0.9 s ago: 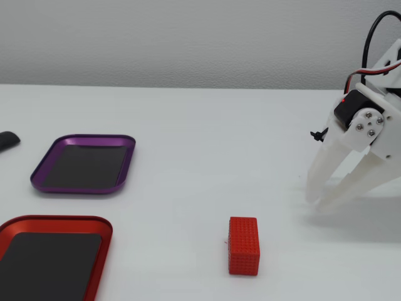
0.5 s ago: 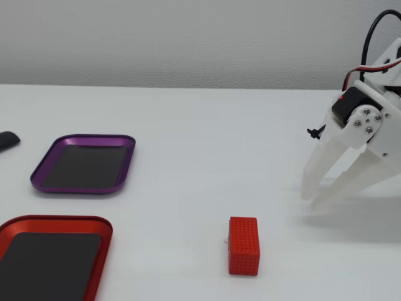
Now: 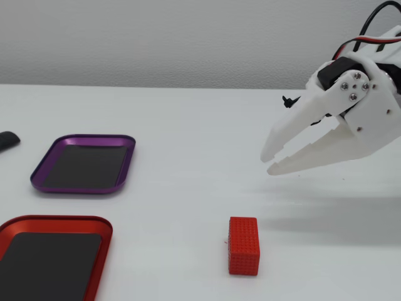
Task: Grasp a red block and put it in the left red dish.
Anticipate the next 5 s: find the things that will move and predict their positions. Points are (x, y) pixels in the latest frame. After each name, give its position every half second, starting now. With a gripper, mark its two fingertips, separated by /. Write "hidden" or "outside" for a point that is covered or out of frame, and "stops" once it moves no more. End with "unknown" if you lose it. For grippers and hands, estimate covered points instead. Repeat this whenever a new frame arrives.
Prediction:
red block: (244, 246) (244, 246) (244, 246) (244, 246) (244, 246) (244, 245) (247, 239) (249, 233) (217, 191) (134, 95) (62, 201)
white robot gripper: (264, 161)/(269, 172) (241, 102)/(278, 133) (227, 182)/(298, 202) (210, 235)/(299, 246) (190, 224)/(269, 244) (203, 233)/(273, 248) (214, 239)/(271, 250) (224, 245)/(268, 252) (197, 201)/(231, 218) (113, 82)/(141, 130) (38, 202)/(69, 233)

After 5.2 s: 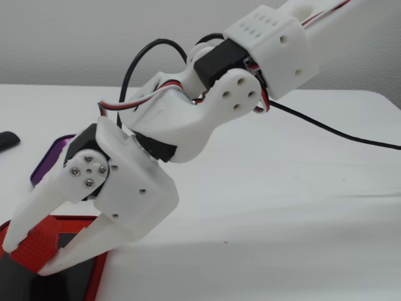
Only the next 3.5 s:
red block: (33, 243) (16, 263) (20, 264) stops
white robot gripper: (7, 250)/(40, 273) (3, 246)/(38, 270) (6, 138)/(81, 189) (137, 23)/(206, 85) (242, 50)/(283, 99) (251, 142)/(292, 185) (287, 180)/(308, 199) (307, 194)/(314, 202)

